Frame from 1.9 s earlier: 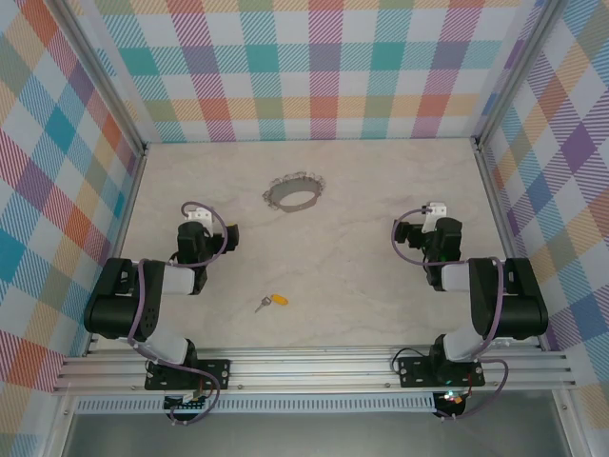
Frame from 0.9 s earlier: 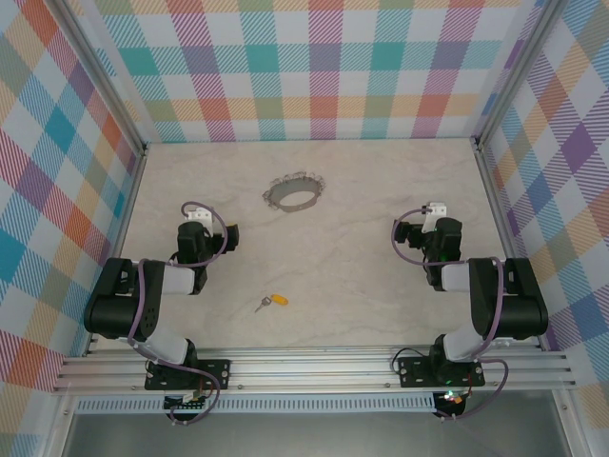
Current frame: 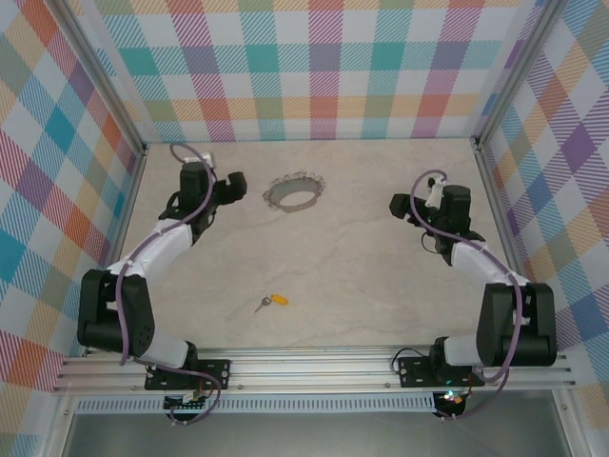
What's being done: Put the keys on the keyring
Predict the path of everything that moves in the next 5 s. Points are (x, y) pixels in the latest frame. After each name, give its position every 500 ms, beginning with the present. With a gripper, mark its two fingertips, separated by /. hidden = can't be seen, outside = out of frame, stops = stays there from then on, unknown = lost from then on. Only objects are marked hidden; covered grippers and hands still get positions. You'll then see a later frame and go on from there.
large metal keyring with small rings: (294, 191) (294, 191) (294, 191) (294, 191) (294, 191) (294, 191) (298, 201) (311, 224) (315, 233) stops
robot's left gripper: (209, 185)/(238, 179) (248, 203)/(274, 194) (247, 203)/(273, 191) (246, 203)/(271, 190) (245, 203)/(270, 189) (244, 204)/(269, 190) (242, 205)/(267, 191) (240, 212)/(265, 198) (244, 219)/(270, 206) (249, 223)/(274, 210) (249, 223)/(274, 210)
robot's right gripper: (394, 199)/(417, 206) (339, 199)/(350, 201) (321, 194)/(329, 196) (315, 194)/(322, 195) (315, 191)/(321, 192) (319, 194)/(320, 194) (323, 207)/(324, 207) (333, 249)/(339, 249) (335, 245)/(350, 246) (326, 256)/(338, 258) (321, 244)/(334, 246)

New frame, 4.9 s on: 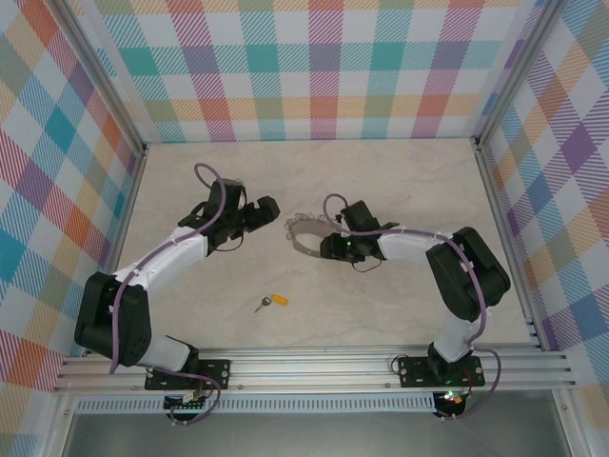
large metal keyring with small rings: (315, 235) (315, 235) (315, 235) (315, 235) (315, 235) (315, 235) (315, 235) (315, 235) (316, 235) (317, 234) (341, 217)
robot's left gripper: (249, 223)/(274, 210) (249, 223)/(275, 210) (252, 222)/(277, 210) (252, 221)/(277, 209) (252, 221)/(277, 209) (253, 222)/(278, 210) (253, 222)/(278, 210) (253, 222)/(278, 210) (253, 222)/(278, 210) (253, 222)/(278, 210) (263, 187)/(289, 180)
robot's right gripper: (323, 252)/(335, 254) (326, 230)/(337, 232) (323, 245)/(333, 246) (326, 250)/(336, 252) (329, 252)/(339, 253) (328, 245)/(337, 246) (330, 246)/(338, 248) (332, 248)/(338, 249) (335, 251)/(340, 252) (338, 250)/(338, 250) (346, 195)/(347, 195)

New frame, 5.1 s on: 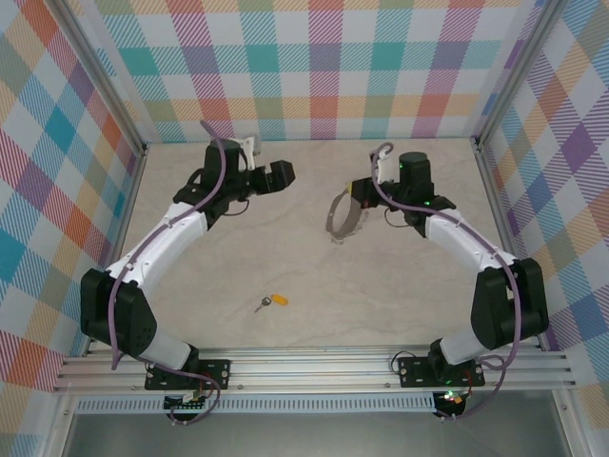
large metal keyring with small rings: (346, 213) (341, 214) (335, 214) (331, 214) (330, 211) (329, 209) (329, 213) (333, 216) (326, 214) (324, 193) (319, 185)
robot's left gripper: (268, 177)/(292, 172) (299, 163)/(308, 165) (316, 175)/(319, 177) (324, 183)/(326, 184) (327, 183)/(329, 185) (330, 182)/(332, 184) (333, 183)/(334, 184) (333, 184)/(333, 184) (329, 187)/(329, 187) (316, 175)/(316, 175) (314, 151)/(314, 151)
robot's right gripper: (349, 186)/(349, 186) (341, 174)/(341, 173) (337, 182)/(337, 182) (335, 185)/(335, 185) (335, 184)/(335, 184) (332, 185)/(333, 185) (333, 185)/(333, 185) (337, 181)/(340, 177) (361, 169)/(378, 168) (362, 190)/(381, 198) (352, 212)/(371, 222)

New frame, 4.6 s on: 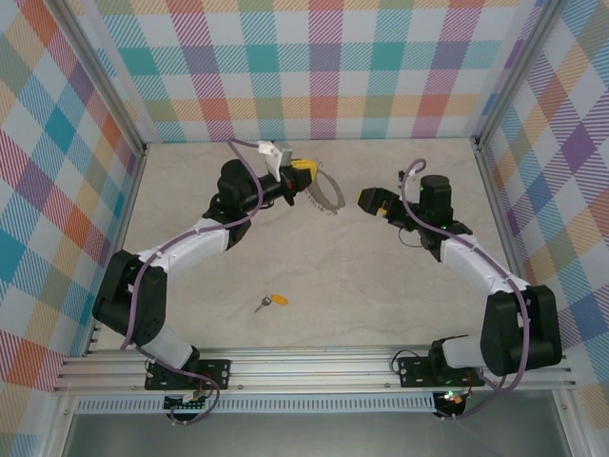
large metal keyring with small rings: (324, 189) (318, 184) (313, 180) (300, 172) (274, 160) (265, 157) (267, 160) stops
robot's left gripper: (317, 166)/(317, 166) (314, 149)/(314, 149) (311, 145)/(311, 145) (301, 144)/(301, 144) (267, 137)/(268, 137) (249, 129)/(249, 129) stops
robot's right gripper: (357, 197)/(376, 206) (352, 215)/(371, 225) (350, 216)/(363, 223) (334, 229)/(345, 233) (294, 282)/(303, 279) (268, 285)/(274, 280) (265, 298)/(271, 291) (267, 301)/(272, 293) (268, 298)/(270, 295) (270, 298)/(279, 288) (274, 301)/(281, 289)

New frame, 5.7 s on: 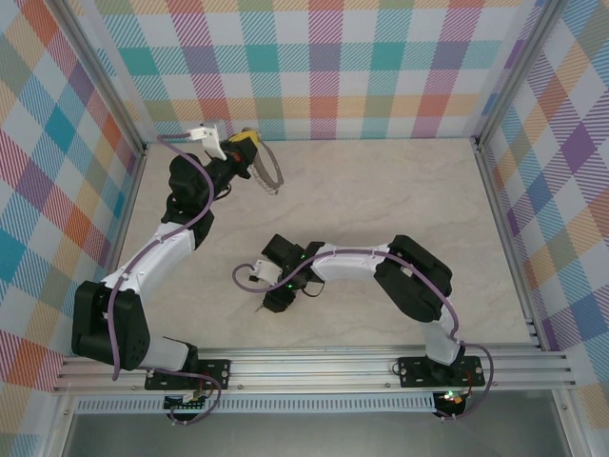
key with yellow tag: (272, 305) (281, 298) (291, 291) (300, 284) (312, 275) (324, 266) stops
robot's right gripper: (269, 306)/(274, 294) (269, 304)/(272, 296) (269, 300)/(269, 300) (307, 274)/(307, 273) (315, 262)/(326, 257) (325, 261)/(337, 258) (328, 267)/(339, 262) (326, 259)/(332, 255) (327, 265)/(339, 257) (328, 268)/(337, 261) (329, 261)/(331, 259)

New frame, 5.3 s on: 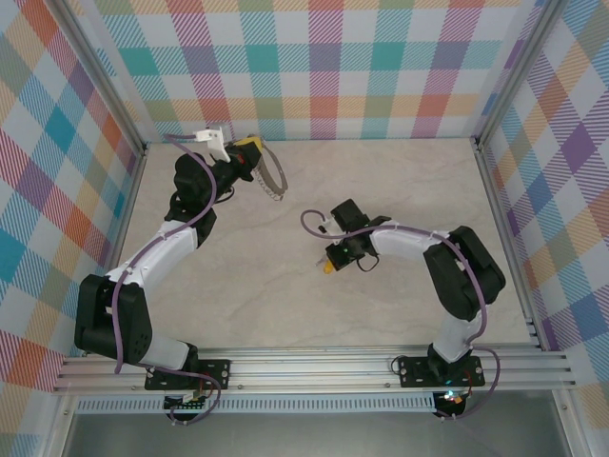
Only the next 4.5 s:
large metal keyring with small rings: (269, 169) (279, 173) (296, 181) (324, 197) (338, 212) (341, 217) (343, 212) (344, 209) (342, 214) (339, 214)
key with yellow tag: (325, 264) (344, 242) (355, 224) (354, 209) (352, 200) (350, 198) (350, 197) stops
robot's left gripper: (257, 139)/(257, 139) (261, 142)/(261, 142) (298, 161)/(298, 161) (324, 171)/(324, 171) (340, 185)/(340, 185) stops
robot's right gripper: (333, 258)/(333, 257) (346, 245)/(347, 244) (363, 214)/(364, 214) (361, 201)/(362, 201) (355, 194)/(355, 194) (352, 193)/(352, 193) stops

